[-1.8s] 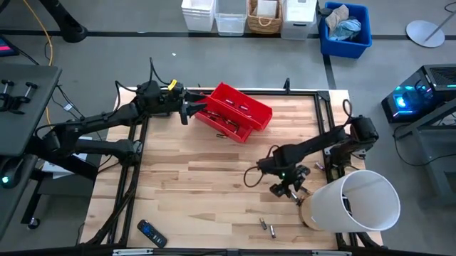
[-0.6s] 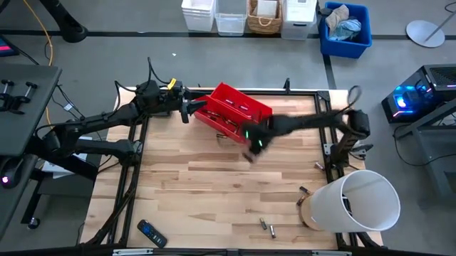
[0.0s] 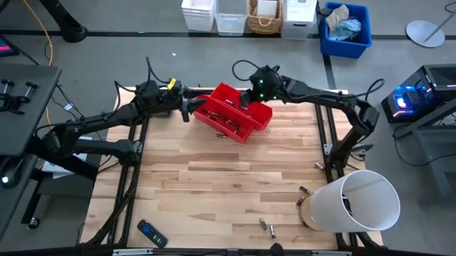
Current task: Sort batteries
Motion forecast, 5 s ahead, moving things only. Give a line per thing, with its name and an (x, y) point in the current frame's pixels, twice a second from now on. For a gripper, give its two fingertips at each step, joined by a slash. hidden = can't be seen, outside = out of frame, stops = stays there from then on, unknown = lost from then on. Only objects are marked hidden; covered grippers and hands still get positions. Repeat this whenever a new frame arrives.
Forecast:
silver battery: (319, 166) (319, 166) (319, 166) (319, 166) (319, 166) hidden hidden hidden hidden hidden (271, 144)
robot's right gripper: (243, 96)/(244, 96) (245, 99)/(249, 98) (267, 132)/(274, 127) (306, 164)/(313, 159) (312, 166)/(318, 160) (319, 173)/(324, 167) (315, 170)/(315, 169) (273, 148)/(273, 148) (270, 129)/(270, 129) (278, 148)/(286, 147) (268, 143)/(276, 145)

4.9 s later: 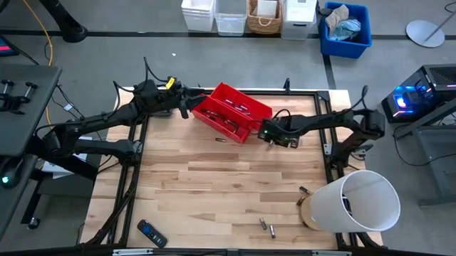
silver battery: (271, 144) hidden hidden hidden (246, 112) stops
robot's right gripper: (268, 141)/(276, 143) (276, 147)/(278, 148) (284, 115)/(285, 115) (255, 112)/(257, 113) (261, 120)/(268, 120) (266, 182)/(272, 179) (272, 221)/(278, 214) (274, 236)/(283, 229) (270, 234)/(279, 230) (278, 233)/(282, 231) (280, 201)/(281, 200)

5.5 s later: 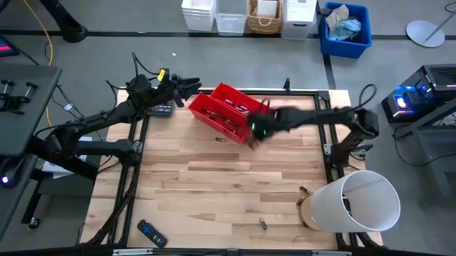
black and copper battery: (304, 190) (304, 190) (304, 190) (304, 190) (304, 190) (304, 190) hidden hidden (228, 125) stops
robot's right gripper: (257, 135)/(258, 134) (251, 106)/(254, 105) (248, 114)/(255, 110) (286, 176)/(292, 169) (304, 191)/(311, 184) (306, 192)/(310, 187) (272, 163)/(273, 162) (235, 119)/(237, 119) (233, 124)/(240, 119) (285, 190)/(286, 179) (298, 202)/(305, 192)

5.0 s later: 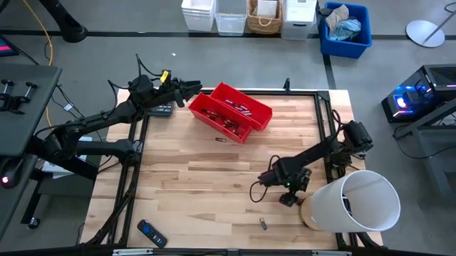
black and copper battery: (300, 201) (300, 201) (300, 201) (300, 201) (300, 201) (287, 172) (271, 127) hidden hidden hidden hidden
robot's right gripper: (298, 202)/(305, 192) (292, 201)/(301, 191) (292, 204)/(305, 192) (296, 207)/(309, 196) (296, 207)/(307, 195) (300, 204)/(307, 197) (301, 202)/(305, 197) (284, 161)/(290, 156) (277, 127)/(277, 120) (276, 127)/(275, 120) (281, 134)/(281, 132)

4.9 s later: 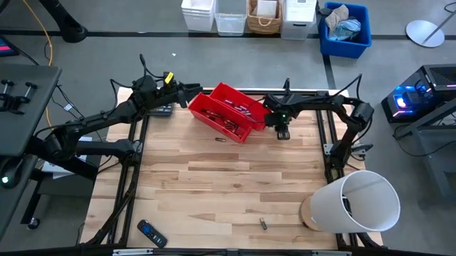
black and copper battery: (221, 140) (221, 140) (221, 140) (221, 140) (221, 140) (219, 140) hidden hidden hidden (215, 117) (215, 117)
robot's left gripper: (200, 85)/(202, 88) (200, 85)/(202, 87) (200, 85)/(203, 88) (209, 119)/(211, 126) (222, 138)/(223, 147) (220, 138)/(221, 147) (211, 156)/(211, 157) (218, 114)/(219, 116) (212, 104)/(216, 112) (192, 80)/(197, 87) (192, 81)/(197, 89)
robot's right gripper: (280, 133)/(279, 129) (257, 140)/(258, 139) (230, 126)/(233, 122) (243, 107)/(248, 99) (262, 91)/(269, 83) (263, 93)/(270, 85) (262, 92)/(270, 85) (262, 92)/(269, 85) (250, 122)/(255, 117) (264, 208)/(273, 205) (260, 228)/(269, 224)

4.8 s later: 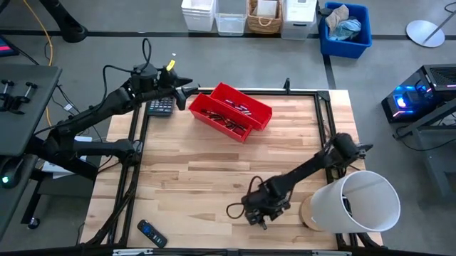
black and gold battery: (263, 223) hidden hidden (239, 128) stops
robot's left gripper: (192, 81)/(197, 88) (192, 81)/(197, 89) (189, 77)/(194, 87) (182, 76)/(187, 84) (175, 93)/(176, 95) (192, 113)/(192, 113) (181, 123)/(181, 123) (175, 122)/(175, 122) (175, 122)/(175, 122) (178, 130)/(178, 130) (179, 132)/(179, 132)
robot's right gripper: (262, 224)/(271, 220) (269, 221)/(271, 220) (259, 148)/(261, 147) (235, 120)/(237, 118) (240, 107)/(245, 102) (260, 89)/(260, 89) (264, 105)/(264, 105) (280, 121)/(280, 121) (282, 140)/(282, 140) (281, 144)/(281, 144) (292, 148)/(292, 148)

